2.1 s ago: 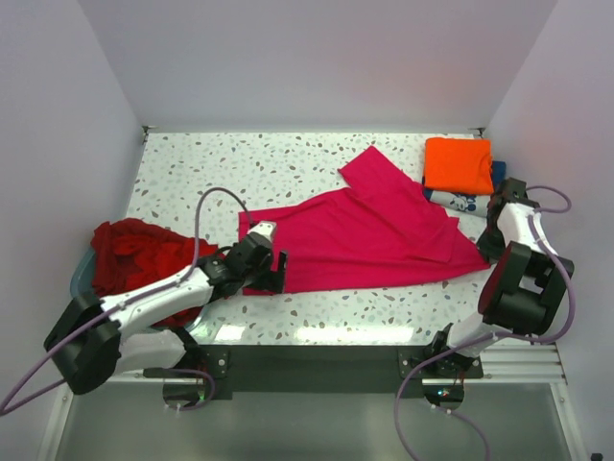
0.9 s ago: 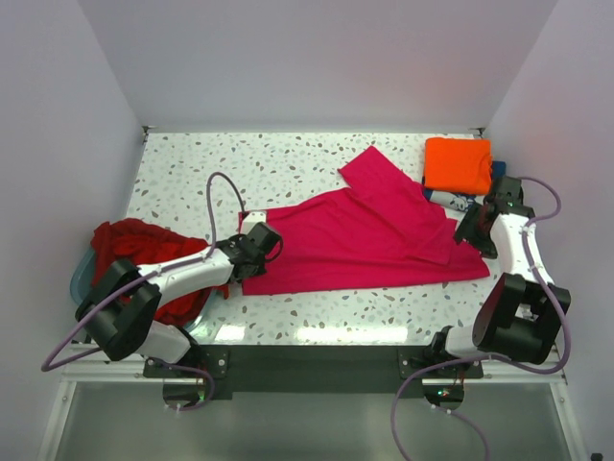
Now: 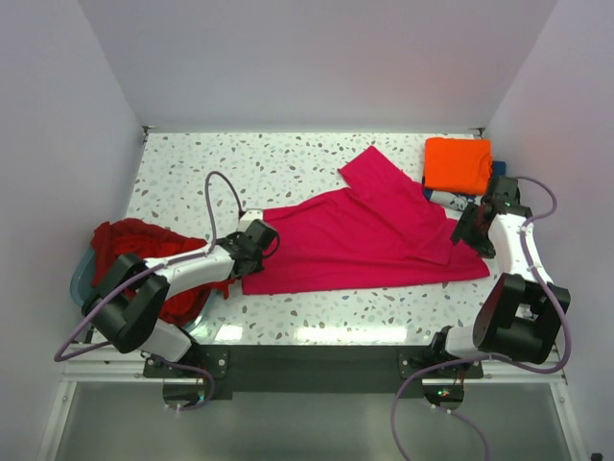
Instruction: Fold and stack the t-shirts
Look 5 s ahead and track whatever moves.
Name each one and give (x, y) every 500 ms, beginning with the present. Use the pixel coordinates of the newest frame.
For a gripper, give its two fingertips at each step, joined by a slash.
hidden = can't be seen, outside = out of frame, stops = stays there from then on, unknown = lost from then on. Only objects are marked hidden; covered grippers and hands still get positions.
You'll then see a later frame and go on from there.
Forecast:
robot's left gripper: (247, 262)/(252, 263) (248, 264)/(248, 264) (240, 266)/(240, 266) (235, 274)/(235, 274) (228, 272)/(252, 268) (249, 272)/(277, 273) (255, 280)/(283, 282) (254, 283)/(281, 284) (253, 284)/(281, 283) (253, 286)/(281, 284) (257, 287)/(286, 287)
robot's right gripper: (457, 244)/(477, 254) (457, 244)/(477, 254) (455, 244)/(475, 254) (454, 244)/(475, 253) (438, 246)/(460, 255) (424, 259)/(444, 268) (426, 263)/(431, 265) (427, 250)/(427, 250) (407, 219)/(407, 219) (390, 211)/(410, 217) (415, 236)/(438, 248)

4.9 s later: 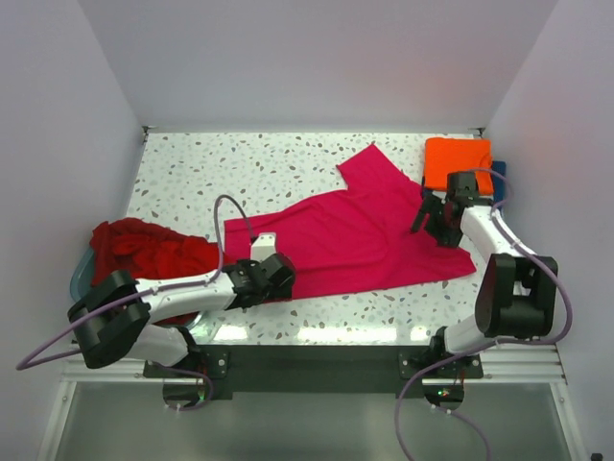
magenta t-shirt: (356, 241) (358, 242) (366, 257) (368, 263) stops
robot's left gripper: (257, 287)/(285, 287) (257, 288)/(286, 287) (264, 299)/(292, 300) (257, 309)/(290, 311) (246, 261)/(279, 258) (243, 250)/(275, 246) (240, 247)/(272, 242) (237, 249)/(269, 244) (233, 250)/(265, 244) (230, 238)/(260, 233) (231, 241)/(256, 237)
robot's right gripper: (412, 232)/(436, 244) (421, 242)/(444, 260) (435, 264)/(457, 288) (451, 261)/(474, 288) (446, 211)/(473, 231) (404, 147)/(431, 155) (389, 156)/(409, 160) (383, 161)/(399, 163) (390, 163)/(390, 163) (410, 160)/(410, 160) (422, 165)/(422, 165)

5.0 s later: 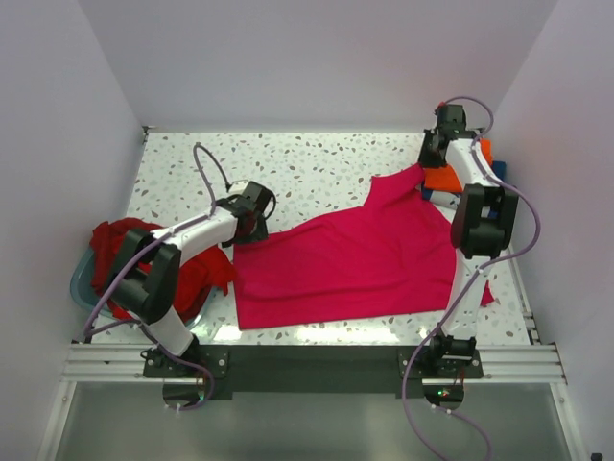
magenta t-shirt: (367, 266) (367, 266) (367, 266) (366, 266) (364, 270) (365, 275) (365, 278) stops
robot's left gripper: (231, 242)/(256, 238) (230, 249)/(251, 245) (237, 246)/(246, 244) (239, 242)/(241, 242) (236, 241)/(238, 240) (239, 260)/(240, 259) (244, 271)/(246, 271) (238, 283)/(250, 282) (230, 283)/(259, 281) (233, 281)/(263, 279) (235, 280)/(265, 278)
robot's right gripper: (422, 165)/(422, 165) (422, 164)/(422, 164) (421, 164)/(421, 164) (425, 160)/(425, 160) (440, 180)/(440, 180) (453, 206)/(453, 206) (463, 223)/(463, 223) (469, 237)/(471, 237) (453, 225)/(475, 233) (414, 232)/(431, 236) (404, 237)/(419, 240)

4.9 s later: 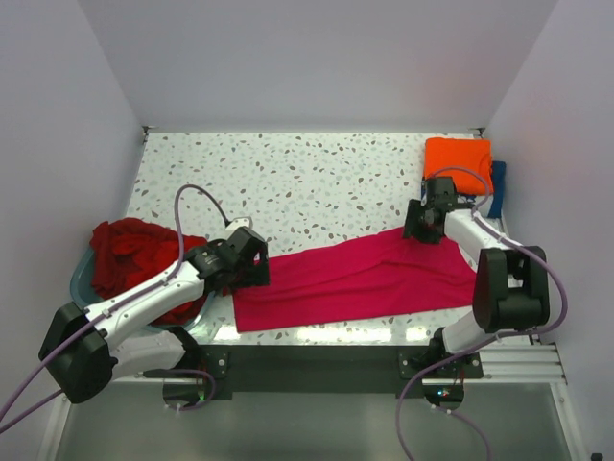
magenta t-shirt: (366, 280) (364, 280) (364, 280) (364, 280) (364, 280) (363, 280) (356, 279) (342, 276) (334, 273) (329, 270) (333, 264)
robot's left gripper: (235, 281)/(265, 279) (234, 281)/(265, 279) (234, 283)/(264, 281) (237, 279)/(267, 280) (242, 275)/(272, 277) (276, 259)/(305, 263) (291, 273)/(318, 277) (285, 296)/(313, 298) (292, 295)/(320, 297) (284, 298)/(312, 302) (290, 302)/(318, 306)
robot's right gripper: (405, 237)/(420, 240) (410, 240)/(410, 240) (416, 249)/(416, 249) (415, 265)/(415, 265) (407, 259)/(426, 264) (412, 249)/(431, 255) (405, 238)/(423, 244) (374, 215)/(392, 219) (341, 195)/(363, 199) (359, 210)/(385, 214) (353, 223)/(377, 226)

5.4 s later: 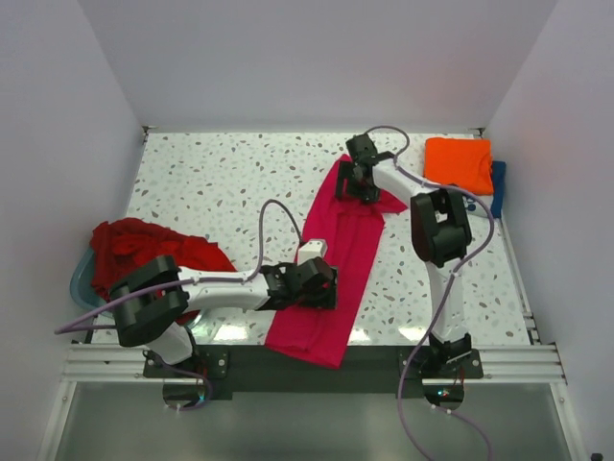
magenta t-shirt: (337, 258) (333, 241) (333, 238) (334, 236) (334, 236) (334, 236) (334, 236) (334, 236) (332, 238) stops
robot's left gripper: (308, 297)/(336, 300) (316, 295)/(344, 299) (308, 284)/(337, 288) (286, 302)/(315, 309) (301, 322)/(329, 333) (314, 320)/(334, 329) (322, 321)/(326, 323) (301, 310)/(303, 310) (273, 308)/(275, 308) (263, 314)/(264, 314) (260, 316)/(260, 316)
robot's right gripper: (341, 198)/(364, 202) (325, 175)/(348, 179) (333, 171)/(359, 173) (354, 236)/(381, 236) (346, 297)/(372, 295) (352, 303)/(377, 303) (357, 309)/(382, 308) (347, 321)/(372, 317) (309, 325)/(330, 318) (313, 321)/(328, 316) (313, 323)/(324, 319)

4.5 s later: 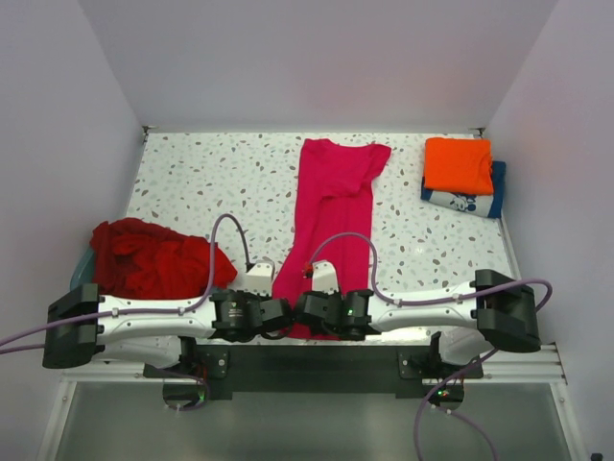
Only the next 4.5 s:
robot's left gripper: (263, 314)/(264, 314) (259, 316)/(260, 316) (258, 317)/(258, 317) (270, 314)/(270, 314) (271, 313)/(272, 314) (271, 313)/(271, 313) (274, 312)/(275, 312) (306, 316)/(306, 316) (327, 336)/(328, 336) (320, 341)/(321, 342)
robot's right gripper: (313, 321)/(327, 316) (313, 324)/(324, 320) (314, 323)/(321, 321) (319, 324)/(319, 324) (312, 326)/(312, 326) (305, 336)/(305, 336) (299, 338)/(309, 336) (336, 316)/(364, 318) (357, 319)/(390, 321) (351, 319)/(384, 320)

